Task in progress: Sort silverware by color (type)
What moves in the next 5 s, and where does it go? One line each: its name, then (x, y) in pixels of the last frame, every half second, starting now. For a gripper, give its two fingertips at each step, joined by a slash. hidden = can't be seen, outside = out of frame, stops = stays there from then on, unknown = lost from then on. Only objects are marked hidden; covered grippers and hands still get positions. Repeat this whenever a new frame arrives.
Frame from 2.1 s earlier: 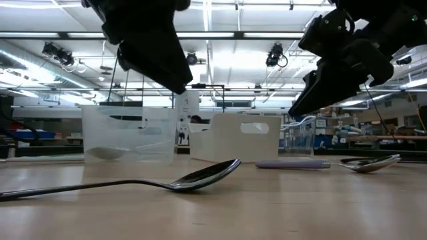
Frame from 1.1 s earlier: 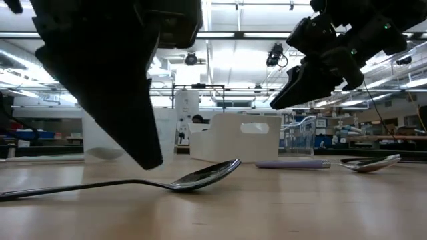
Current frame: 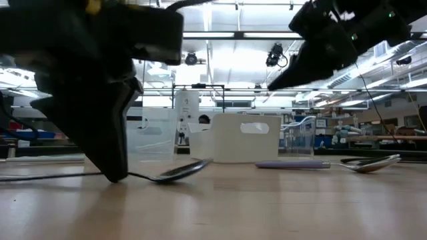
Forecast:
dark metal spoon: (107, 174) (155, 117) (209, 70) (239, 70) (248, 51) (267, 5) (268, 8) (269, 11) (268, 18) (268, 34) (268, 52)
robot's left gripper: (123, 177)/(123, 177) (163, 123)/(163, 123) (211, 68)/(211, 68) (241, 72)/(241, 72) (252, 49)/(252, 49) outside outside outside outside (255, 19)/(265, 15) (223, 66)/(228, 63)
robot's right gripper: (271, 87)/(269, 88) (277, 85)/(275, 88) (287, 67)/(283, 72) (297, 60)/(291, 64) (284, 41)/(277, 48) (273, 26)/(266, 32) (266, 5)/(260, 12) (262, 11)/(262, 12) (261, 22)/(260, 23) (262, 31)/(261, 32) (265, 64)/(265, 64)

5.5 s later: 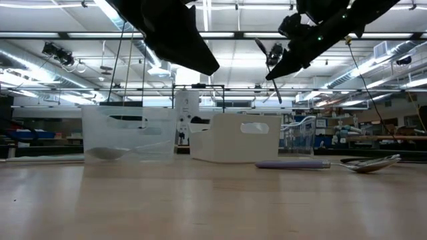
dark metal spoon: (269, 69) (268, 92) (268, 110) (278, 132) (280, 146) (280, 149) stops
robot's left gripper: (212, 73)/(217, 69) (209, 70)/(214, 64) (207, 67)/(211, 60) (207, 68)/(211, 61) (191, 69)/(193, 62) (186, 75)/(189, 68) (154, 88)/(155, 84) (142, 86)/(143, 80) (99, 103)/(98, 97) (53, 111)/(53, 110) (40, 119)/(38, 119)
robot's right gripper: (267, 78)/(268, 78) (267, 101)/(267, 101) (270, 116)/(270, 115) (280, 132)/(280, 132) (283, 134)/(283, 132) (266, 98)/(267, 99) (259, 80)/(258, 82) (279, 69)/(278, 72) (288, 80)/(287, 82) (293, 82)/(290, 85) (302, 84)/(299, 87)

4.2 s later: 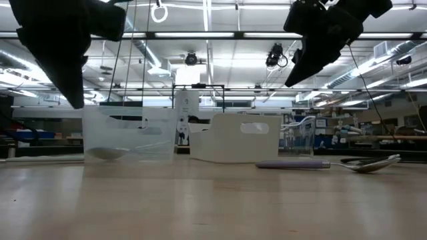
dark metal fork: (383, 160) (383, 160) (383, 160) (383, 160) (383, 160) (381, 156) (380, 151) (378, 147) (342, 122) (306, 96) (280, 86)
robot's left gripper: (81, 108)/(82, 106) (43, 110)/(42, 109) (40, 121)/(38, 121) (41, 121)/(38, 121) (43, 121)/(39, 121) (40, 120)/(36, 121) (40, 120)/(35, 120) (41, 120)/(36, 120) (43, 120)/(39, 119) (53, 118)/(50, 118) (61, 116)/(59, 116)
robot's right gripper: (290, 82)/(288, 85) (293, 84)/(290, 86) (322, 96)/(319, 99) (361, 123)/(359, 124) (380, 148)/(378, 147) (397, 167)/(394, 165) (391, 166)/(391, 165) (370, 144)/(370, 144) (341, 112)/(341, 112) (295, 87)/(296, 87) (266, 75)/(266, 75)

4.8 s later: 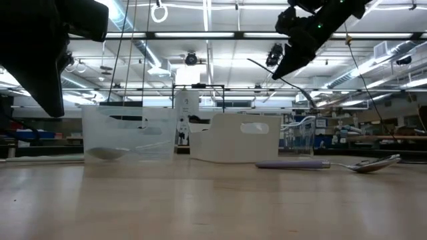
dark metal fork: (285, 81) (272, 93) (270, 110) (283, 131) (280, 144) (279, 149) stops
robot's left gripper: (61, 116)/(59, 116) (63, 116)/(61, 115) (64, 116)/(63, 114) (65, 116)/(64, 114) (65, 115)/(65, 114) (49, 118)/(44, 116) outside outside (25, 111)/(27, 113) outside/(0, 146) outside
robot's right gripper: (274, 78)/(274, 78) (257, 83)/(257, 83) (259, 112)/(259, 112) (268, 130)/(268, 129) (269, 130)/(269, 128) (257, 110)/(259, 108) (243, 99)/(244, 99) (238, 86)/(237, 88) (246, 77)/(243, 80) (264, 74)/(258, 79) (269, 88)/(264, 91)

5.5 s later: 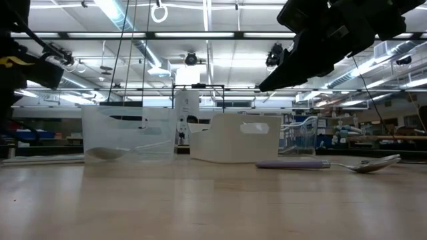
white fork: (41, 158) (41, 158) (41, 158) (36, 155) (31, 153) (27, 146) (42, 120) (95, 99) (113, 84) (155, 79) (140, 102)
robot's left gripper: outside (12, 145)/(12, 148) (18, 147)/(15, 149) outside outside (1, 152)/(1, 152) (34, 123)/(35, 123) (89, 105)/(90, 105) (108, 90)/(109, 89) (154, 87)/(155, 86) (126, 122)/(126, 122)
robot's right gripper: (266, 84)/(262, 88) (263, 76)/(259, 80) (263, 77)/(259, 80) (263, 77)/(259, 80) (263, 77)/(260, 80) (265, 79)/(261, 82) (264, 78)/(260, 81) (263, 76)/(259, 79) (265, 75)/(261, 78) (268, 76)/(263, 79) (273, 71)/(267, 75)

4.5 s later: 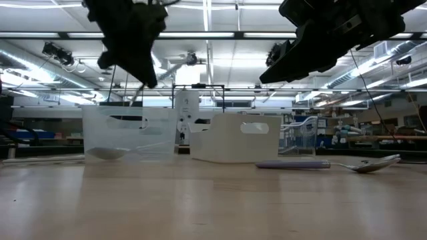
white fork: (155, 79) (140, 102) (132, 120) (133, 133) (135, 145) stops
dark metal utensil: (395, 162) (395, 162) (395, 162) (395, 162) (395, 162) (395, 162) (395, 162) (394, 162) (388, 162) stops
robot's left gripper: (154, 87)/(155, 86) (126, 122)/(126, 122) (112, 125)/(121, 124) (138, 100)/(147, 98) (160, 84)/(168, 78) (167, 73)/(174, 62) (166, 70)/(172, 58) (172, 73)/(177, 64) stops
robot's right gripper: (268, 76)/(263, 79) (273, 71)/(267, 75) (273, 70)/(268, 73) (288, 95)/(282, 98) (318, 133)/(312, 132) (326, 140)/(319, 138) (363, 142)/(360, 141) (412, 154)/(410, 149) (404, 157)/(400, 153) (389, 154)/(383, 151) (389, 167)/(383, 164)

